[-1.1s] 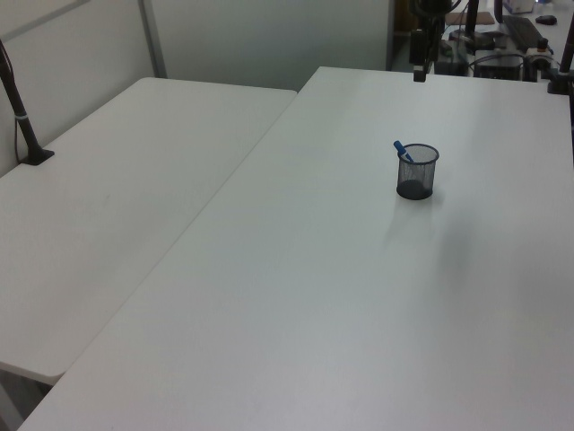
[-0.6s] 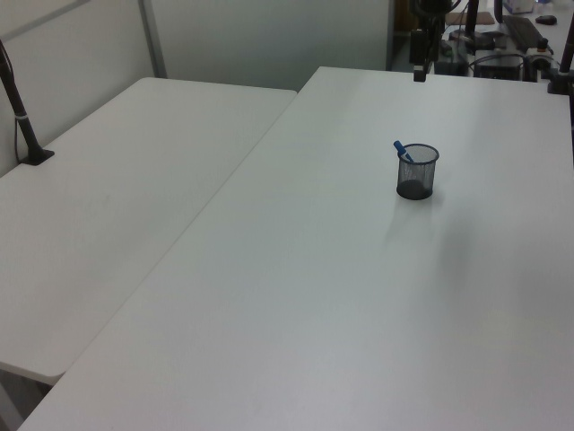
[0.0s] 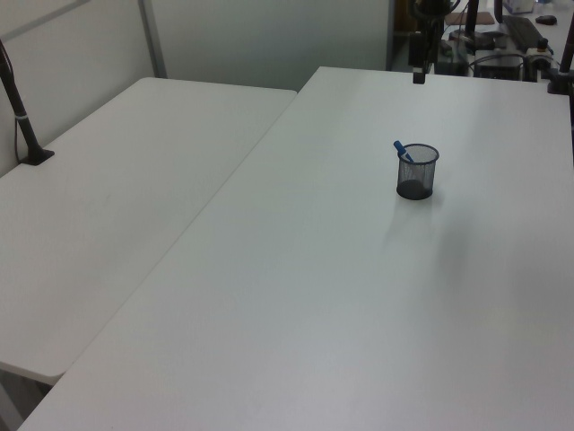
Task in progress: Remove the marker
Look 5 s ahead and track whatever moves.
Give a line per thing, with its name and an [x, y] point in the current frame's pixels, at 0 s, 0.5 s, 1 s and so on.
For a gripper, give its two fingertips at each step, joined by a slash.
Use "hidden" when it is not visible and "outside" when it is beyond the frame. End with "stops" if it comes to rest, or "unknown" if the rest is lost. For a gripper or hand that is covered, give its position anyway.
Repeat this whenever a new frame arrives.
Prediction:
white marker with blue cap: [413, 164] [413, 164] [413, 164] [413, 164] [412, 164] [411, 162] [409, 144] [413, 109] [413, 162] [405, 213] [386, 248]
gripper: [432, 63]/[420, 83] [426, 76]/[413, 95] [417, 112]/[407, 131] [408, 136]/[401, 150] [403, 147]/[400, 154] [401, 148]/[400, 152] [398, 128]/[396, 131] [403, 87]/[400, 90] [401, 140]/[399, 144] [387, 194]/[385, 199] [377, 189]/[367, 206]

